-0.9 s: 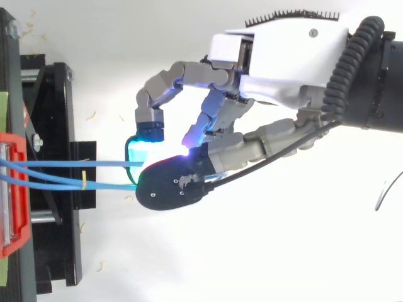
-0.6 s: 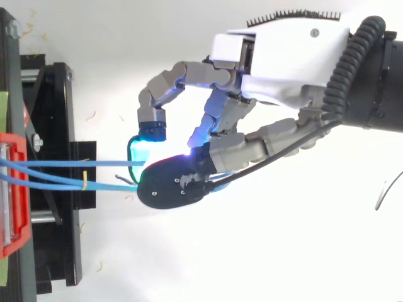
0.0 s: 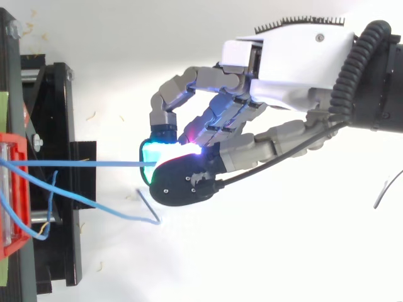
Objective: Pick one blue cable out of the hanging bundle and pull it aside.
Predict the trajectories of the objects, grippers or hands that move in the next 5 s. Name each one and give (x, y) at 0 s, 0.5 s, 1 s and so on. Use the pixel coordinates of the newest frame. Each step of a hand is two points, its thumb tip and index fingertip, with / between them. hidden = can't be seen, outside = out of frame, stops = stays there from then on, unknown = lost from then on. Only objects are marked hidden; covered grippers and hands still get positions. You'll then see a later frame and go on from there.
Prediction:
straight blue cable: (105, 164) (105, 166) (105, 174) (106, 165) stops
blue cable with bent end: (88, 199) (92, 192) (91, 179) (92, 182) (91, 179) (90, 176) stops
blue cable with yellow band: (35, 216) (53, 217) (46, 218) (41, 224) (43, 224) stops
five-fingered robot hand: (151, 188)/(156, 186) (162, 188)/(164, 189) (162, 198)/(153, 201) (206, 187)/(185, 185) (215, 186)/(191, 181) stops

